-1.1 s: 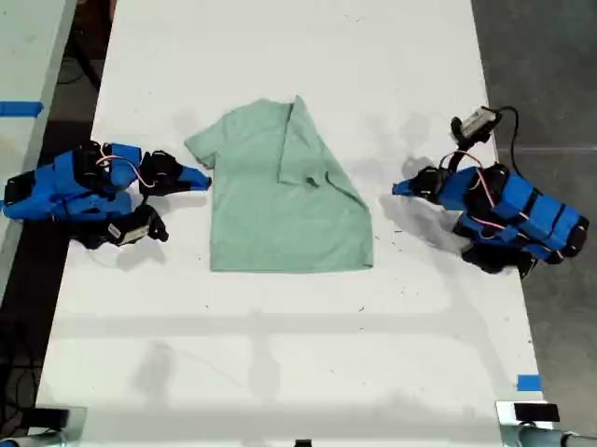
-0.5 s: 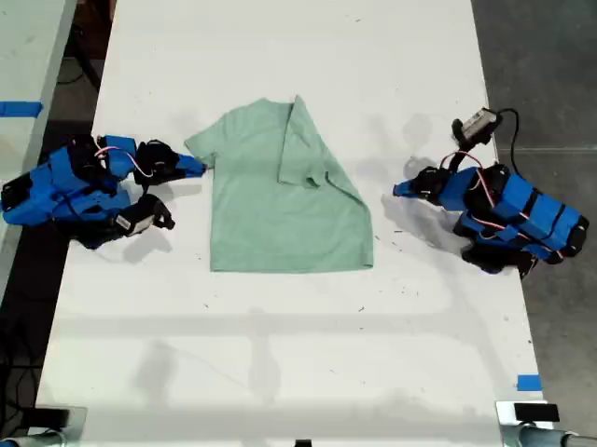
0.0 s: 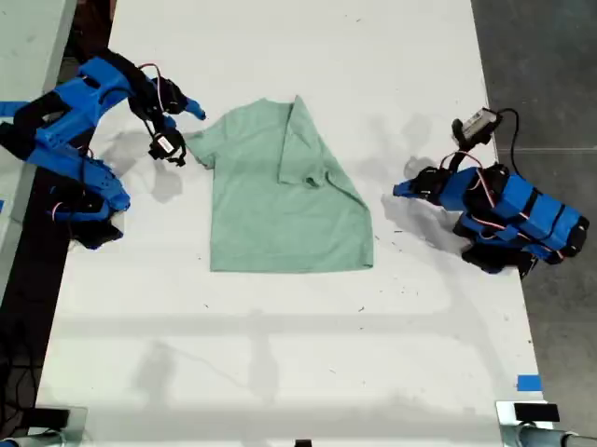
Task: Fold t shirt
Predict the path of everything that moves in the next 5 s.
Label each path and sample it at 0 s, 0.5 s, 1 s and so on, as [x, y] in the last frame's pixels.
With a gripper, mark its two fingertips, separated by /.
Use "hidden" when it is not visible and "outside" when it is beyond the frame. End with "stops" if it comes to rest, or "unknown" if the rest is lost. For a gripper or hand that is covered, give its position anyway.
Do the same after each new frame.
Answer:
robot's left gripper: [183, 118]/[201, 113] [193, 148]/[210, 145] [198, 142]/[199, 141] [241, 120]/[242, 120] [283, 149]/[296, 149] [240, 83]/[241, 83] [208, 135]/[208, 135] [209, 167]/[209, 167] stops

